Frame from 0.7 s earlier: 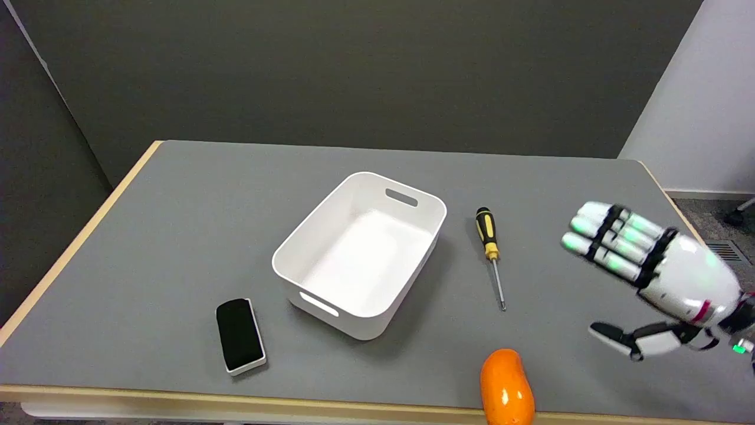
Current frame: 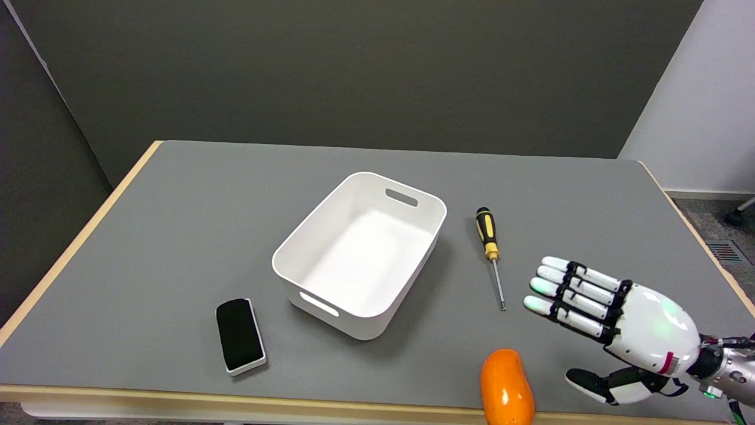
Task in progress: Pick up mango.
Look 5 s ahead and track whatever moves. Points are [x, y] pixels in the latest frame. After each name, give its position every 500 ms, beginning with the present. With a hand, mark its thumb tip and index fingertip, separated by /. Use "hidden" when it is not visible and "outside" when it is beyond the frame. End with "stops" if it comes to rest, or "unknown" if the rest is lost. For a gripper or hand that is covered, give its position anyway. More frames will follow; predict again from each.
white robot hand: [569, 377]/[526, 302] [564, 396]/[511, 327] [560, 408]/[501, 341] [552, 410]/[494, 339] [542, 408]/[484, 335] [538, 406]/[482, 330] [539, 405]/[484, 329] [538, 406]/[482, 332] [537, 407]/[476, 334] [539, 407]/[476, 334] [547, 407]/[482, 330]

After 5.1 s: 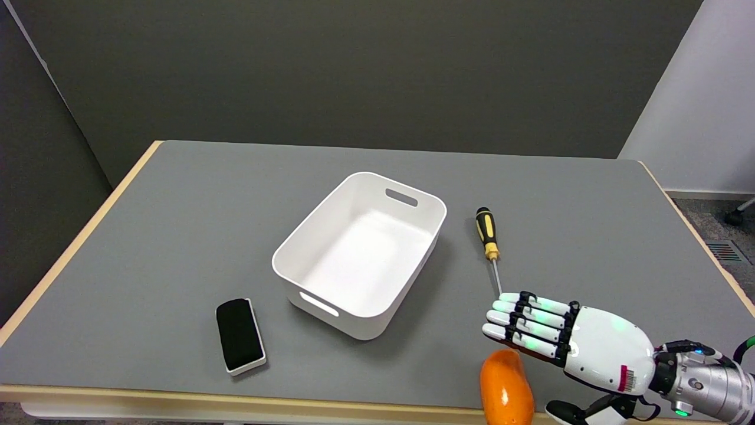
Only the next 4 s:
orange mango: [507, 391] [507, 391] [507, 391] [503, 392] [498, 393] [498, 390] [498, 381] [513, 306] [547, 195]
white robot hand: [549, 407]/[484, 329] [549, 406]/[481, 340] [537, 405]/[467, 345] [527, 401]/[460, 349] [518, 392]/[474, 367] [514, 390]/[484, 364] [514, 378]/[487, 352] [528, 307]/[505, 279] [565, 201]/[551, 164]

